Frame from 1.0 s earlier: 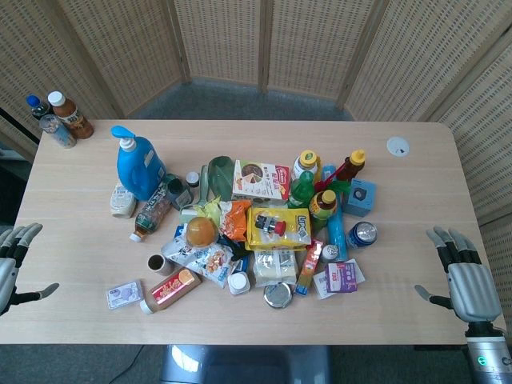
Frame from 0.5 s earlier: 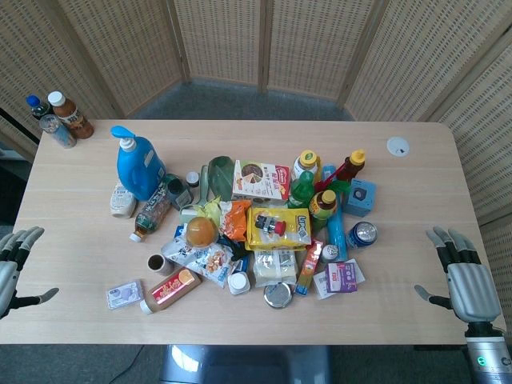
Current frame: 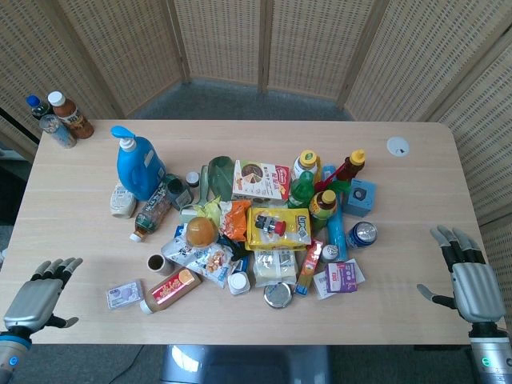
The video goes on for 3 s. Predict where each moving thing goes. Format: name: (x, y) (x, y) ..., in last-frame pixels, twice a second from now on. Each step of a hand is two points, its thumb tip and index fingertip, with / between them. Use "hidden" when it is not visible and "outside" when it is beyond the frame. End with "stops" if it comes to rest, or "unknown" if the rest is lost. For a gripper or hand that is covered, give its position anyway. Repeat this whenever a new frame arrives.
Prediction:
small clear plastic box with purple label: (125, 294) (125, 294) (125, 294) (121, 294) (114, 290) (101, 280) (85, 260)
left robot hand: (78, 318)/(82, 259) (114, 317)/(120, 261) (128, 315)/(133, 268) (124, 312)/(129, 276) (117, 304)/(121, 274) (106, 293)/(106, 263) (92, 274)/(90, 242)
right robot hand: (418, 286)/(431, 230) (422, 284)/(437, 228) (424, 283)/(440, 227) stops

